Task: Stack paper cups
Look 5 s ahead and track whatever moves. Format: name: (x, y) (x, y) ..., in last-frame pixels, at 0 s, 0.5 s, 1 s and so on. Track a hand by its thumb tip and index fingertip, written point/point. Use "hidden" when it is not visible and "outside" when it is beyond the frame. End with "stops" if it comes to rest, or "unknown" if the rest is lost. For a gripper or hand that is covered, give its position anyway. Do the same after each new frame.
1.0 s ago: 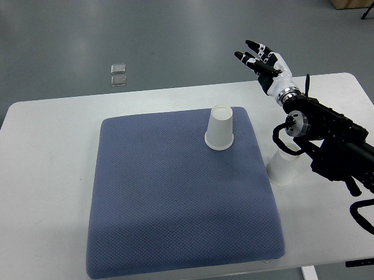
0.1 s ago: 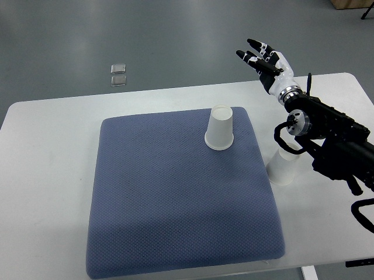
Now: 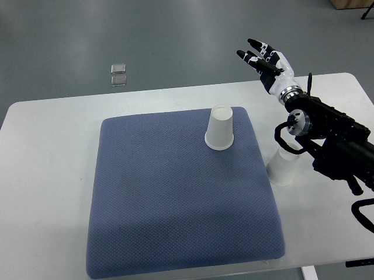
white paper cup: (283, 165) (283, 165) (283, 165) (283, 165) (283, 165) (283, 165) (283, 165) (284, 164) (287, 162) (288, 161) (286, 143)
white and black robot hand: (237, 52)/(248, 40) (244, 38)/(255, 24) (261, 33)/(269, 14) (280, 82)/(274, 64) (298, 131)/(278, 115) (298, 158)/(275, 144) (291, 176)/(269, 163) (295, 173)/(273, 162) (296, 170)/(277, 160) (293, 169)/(277, 161) (289, 150)/(274, 143)

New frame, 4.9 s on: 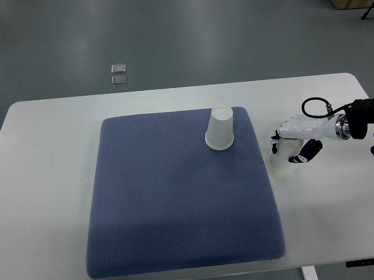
white paper cup: (286, 153) (286, 102) (250, 90) (228, 93) (222, 101) (221, 105) (220, 111) (219, 123) stops
white and black robot hand: (289, 160)/(274, 153) (289, 110)/(273, 103) (254, 96)/(237, 91) (233, 99)/(215, 94) (227, 107)/(209, 103) (224, 112)/(208, 107) (223, 116)/(206, 110) (226, 118)/(204, 109) (230, 71)/(223, 55) (237, 19)/(245, 0) (251, 14)/(257, 8)

